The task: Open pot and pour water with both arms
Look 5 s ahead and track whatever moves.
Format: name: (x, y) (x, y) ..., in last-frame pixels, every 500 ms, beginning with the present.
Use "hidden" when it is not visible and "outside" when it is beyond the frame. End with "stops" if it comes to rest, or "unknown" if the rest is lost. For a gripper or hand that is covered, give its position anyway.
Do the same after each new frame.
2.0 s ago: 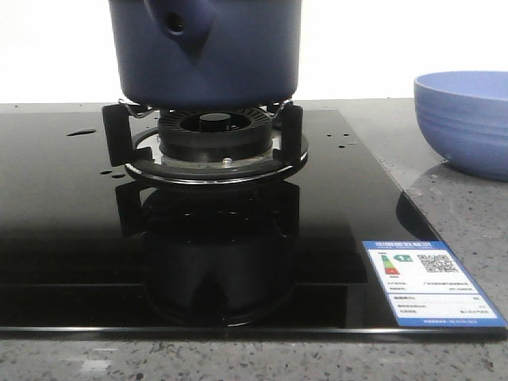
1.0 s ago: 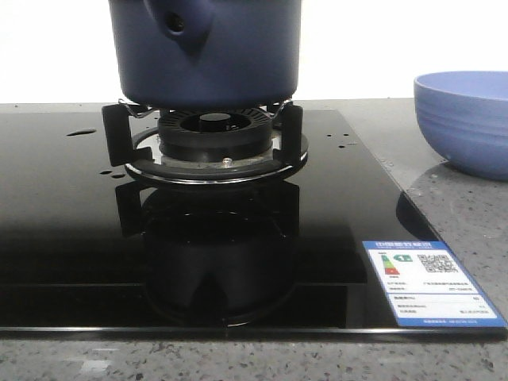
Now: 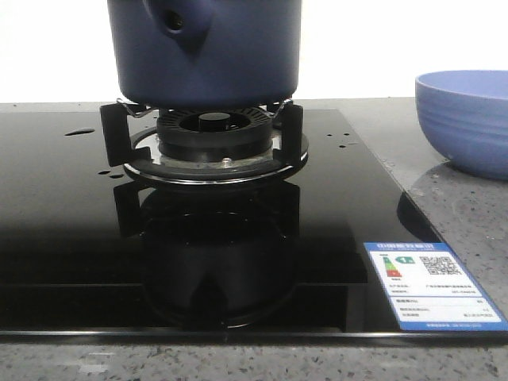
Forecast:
light blue bowl: (468, 121) (468, 121) (468, 121) (468, 121) (468, 121) (468, 121) (468, 121) (468, 121) (467, 113) (467, 102) (466, 91)

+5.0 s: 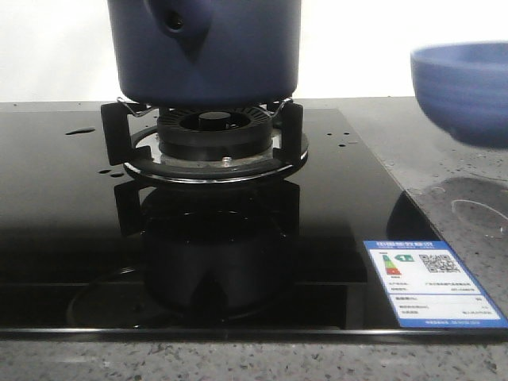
light blue bowl: (466, 91) (451, 16) hidden hidden hidden hidden hidden hidden hidden (483, 44) (485, 79)

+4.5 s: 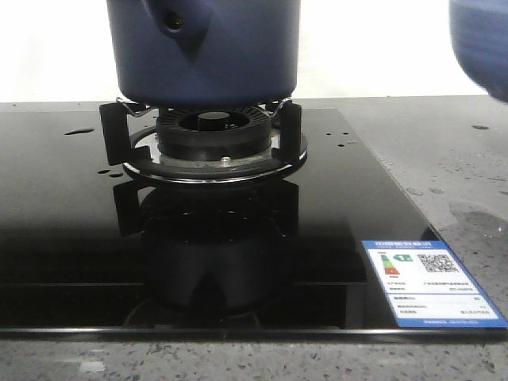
light blue bowl: (483, 44) (485, 79) (486, 114) (487, 121) stops

